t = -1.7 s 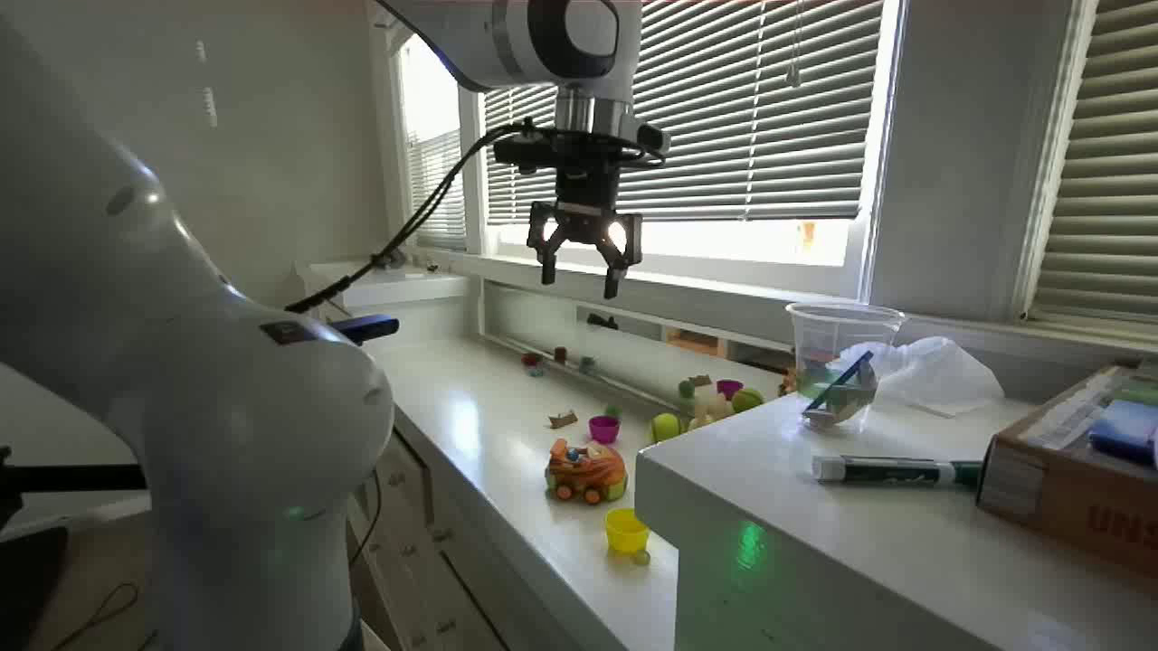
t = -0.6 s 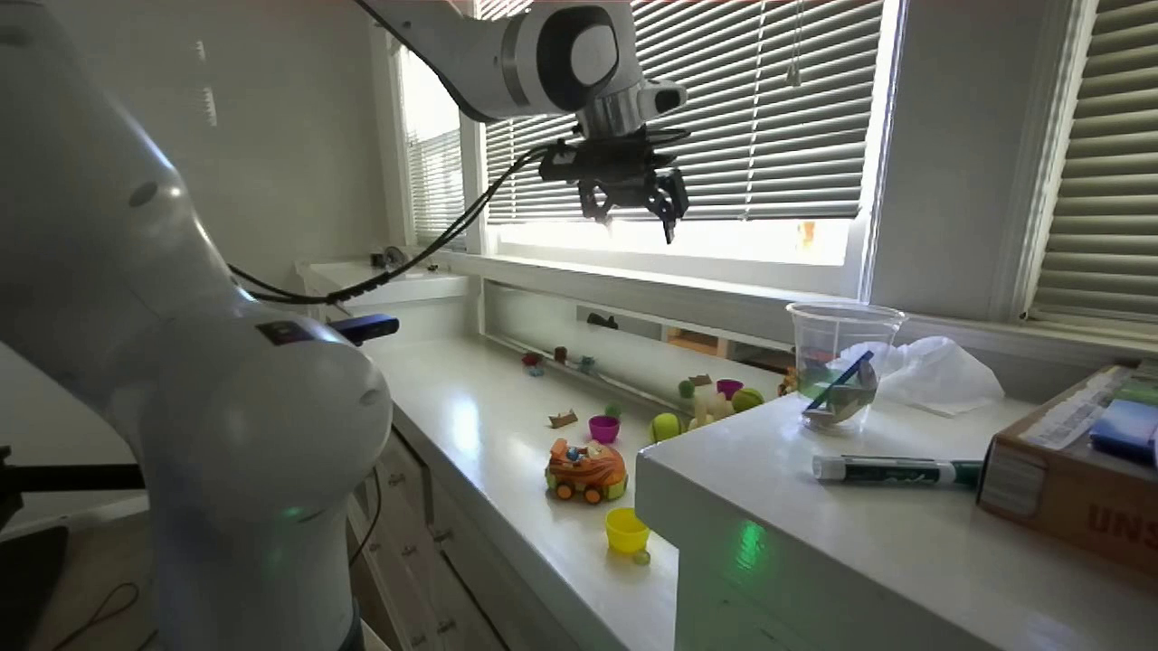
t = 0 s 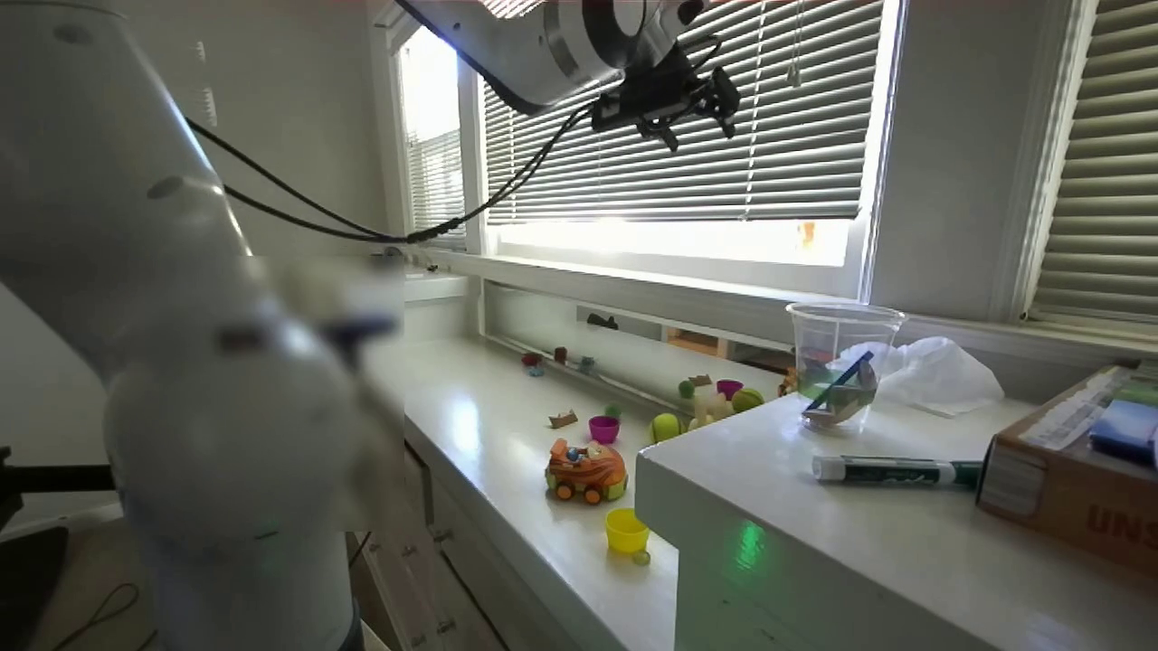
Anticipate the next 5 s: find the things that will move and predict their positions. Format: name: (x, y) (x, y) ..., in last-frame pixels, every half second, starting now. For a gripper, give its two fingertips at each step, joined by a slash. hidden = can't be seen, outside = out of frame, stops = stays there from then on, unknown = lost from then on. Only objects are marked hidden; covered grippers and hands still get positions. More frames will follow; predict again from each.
white window blinds: (673, 105) (673, 105) (673, 105) (673, 105) (673, 105) (673, 105) (673, 104) (673, 100) (672, 92) (660, 64) (620, 43)
blind pull cord with tassel: (793, 76) (793, 76) (793, 76) (793, 76) (793, 76) (791, 77) (782, 82) (763, 99) (749, 125) (757, 202) (744, 267)
gripper: (729, 133)/(677, 146) (783, 61)/(733, 77) (790, 35)/(745, 46) (801, 24)/(756, 36) (813, 27)/(770, 40) (804, 46)/(785, 51) (793, 53)/(792, 53) (767, 59)/(767, 59) (758, 102)/(757, 102) (771, 181)/(770, 181) (756, 248)/(755, 248)

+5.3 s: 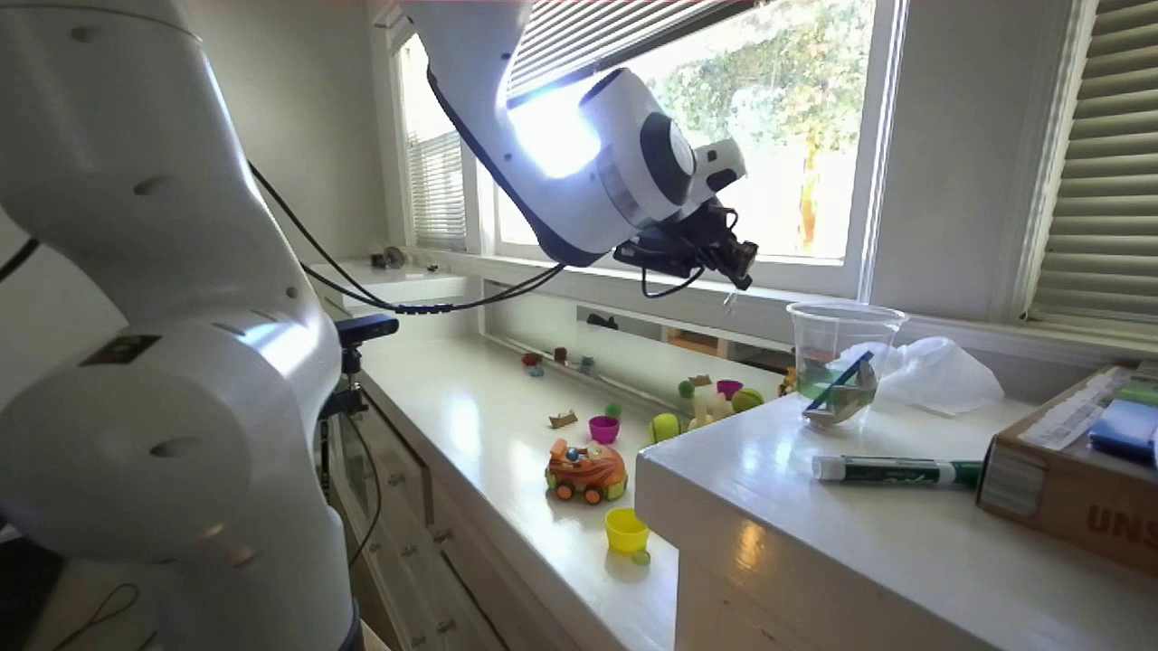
white window blinds: (588, 33) (555, 29) stops
blind pull cord with tassel: (731, 298) (736, 348) (738, 362) (742, 356) (746, 351) (749, 345) stops
gripper: (743, 284)/(742, 284) (751, 333)/(750, 332) (750, 350)/(749, 350) (726, 394)/(701, 384) (695, 363)/(655, 346) (690, 269)/(651, 261) (743, 174)/(702, 173) (847, 133)/(806, 134) (1013, 125)/(972, 117) outside/(1123, 155) outside

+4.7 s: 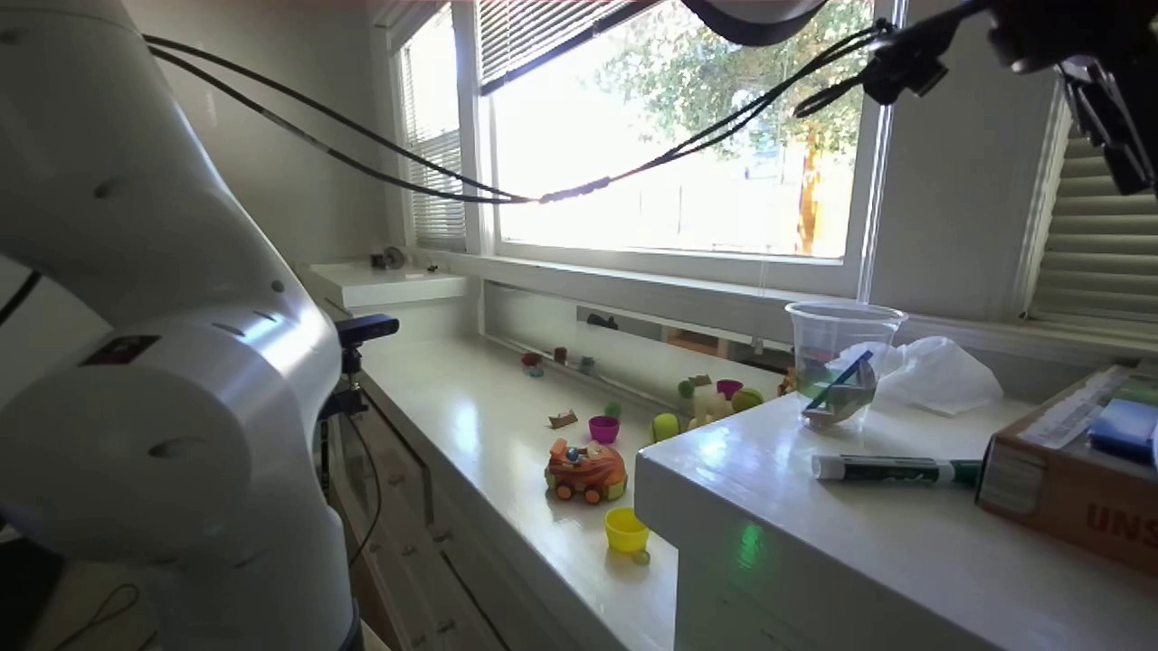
white towel with red pattern: hidden hidden hidden hidden hidden hidden hidden (1082, 316) (1046, 358) (1019, 378) (1016, 378)
gripper: outside/(1152, 186) outside outside outside outside outside outside outside outside (1047, 353)/(1043, 350) (1025, 381)/(1017, 373)

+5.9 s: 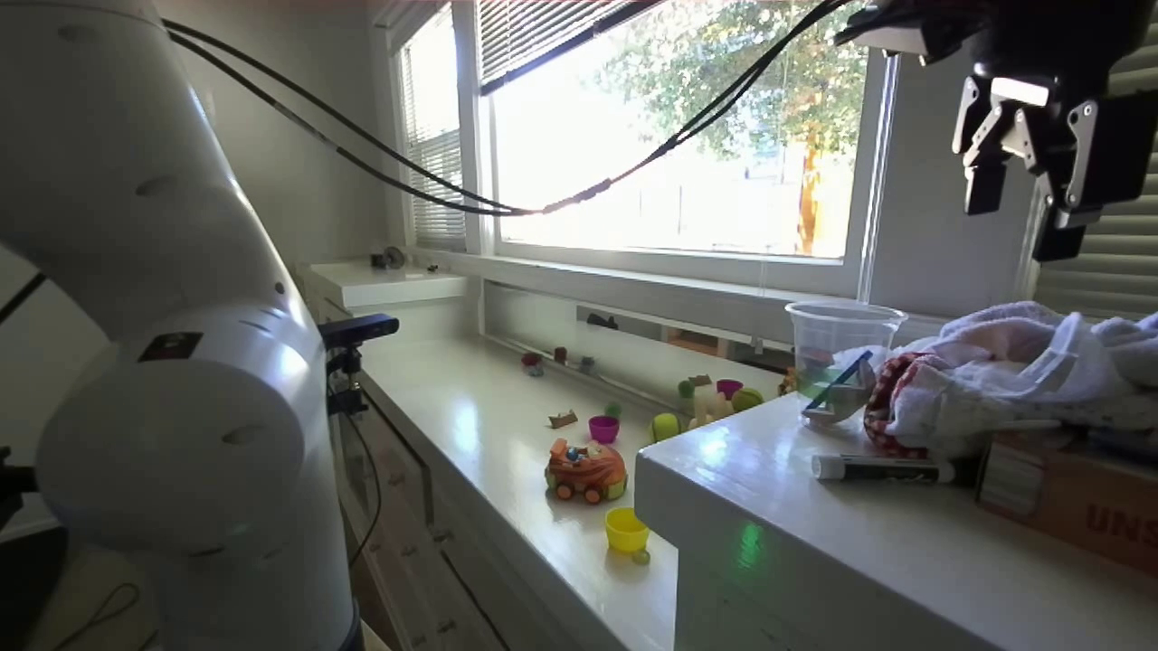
white towel with red pattern: (1013, 376) (1013, 379) (1013, 381) (1013, 383) (1013, 385) (1013, 385) (1016, 368) (1029, 311) (1037, 207) (981, 134) (920, 80)
gripper: (1059, 256)/(989, 215) (1060, 297)/(991, 255) (1057, 364)/(991, 317) (1049, 394)/(983, 347) (1040, 414)/(974, 368) (1025, 424)/(981, 395) (997, 356)/(989, 352) (1022, 235)/(1015, 232) (1028, 58)/(1019, 58) outside outside

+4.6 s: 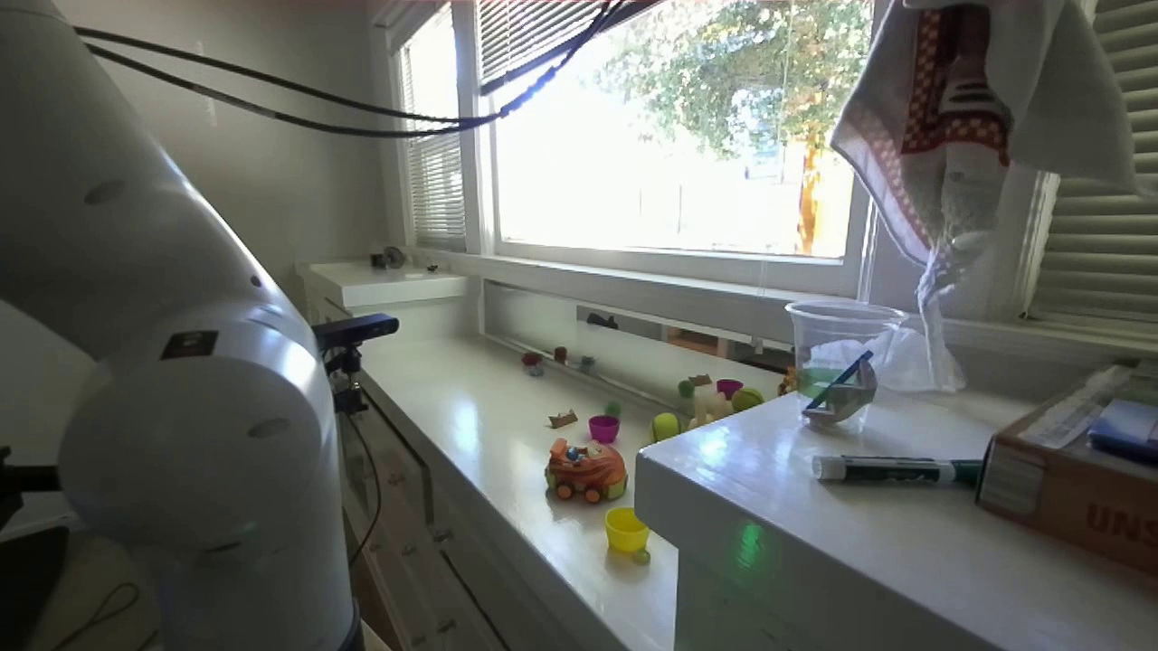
white towel with red pattern: (970, 119) (903, 73) (785, 94) (708, 142) (690, 166) (701, 153) (744, 122) (786, 118) (780, 129) (780, 127) (713, 166)
gripper: outside outside outside (702, 30)/(696, 31) (691, 75)/(686, 76) (704, 60)/(700, 61) (751, 11)/(746, 13) (787, 3)/(782, 5) (797, 17)/(792, 19) (787, 21)/(782, 23) (719, 69)/(715, 71)

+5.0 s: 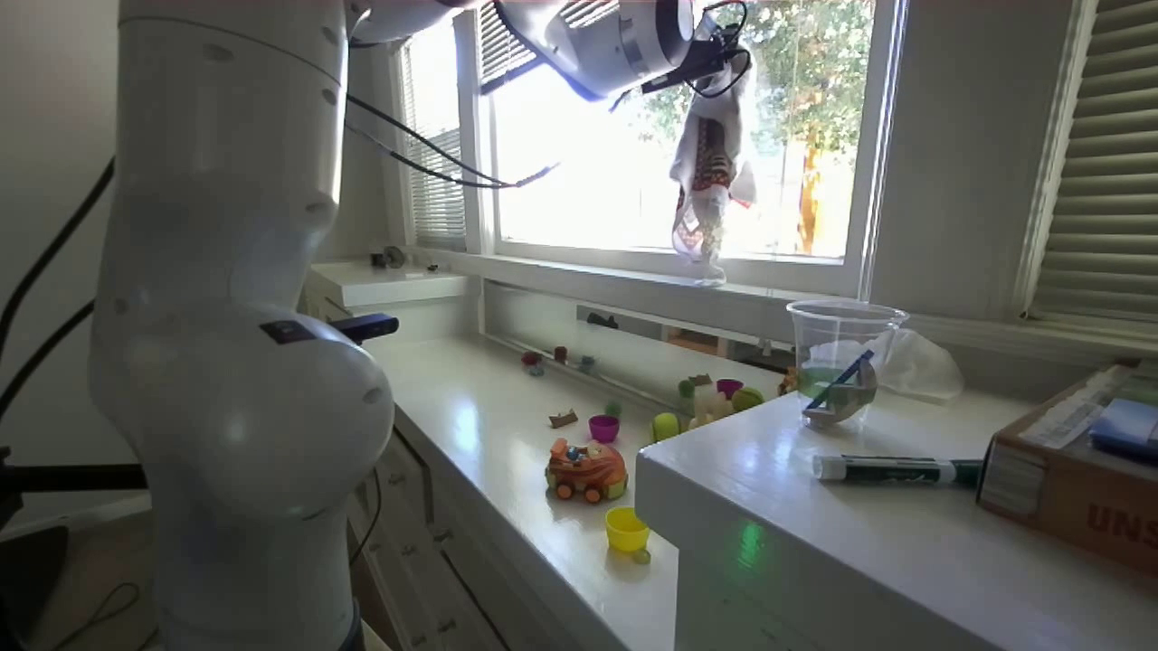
white towel with red pattern: (713, 166) (681, 181) (693, 159) (791, 132) (804, 134) (791, 147) (714, 189) (684, 204) (703, 190) (769, 182) (812, 177)
gripper: (719, 69)/(715, 71) (689, 89)/(685, 90) (715, 66)/(710, 67) (824, 3)/(818, 5) outside (810, 29)/(805, 30) (713, 101)/(709, 102) (690, 117)/(686, 118) (718, 100)/(714, 101) (798, 69)/(793, 71) (841, 62)/(836, 64)

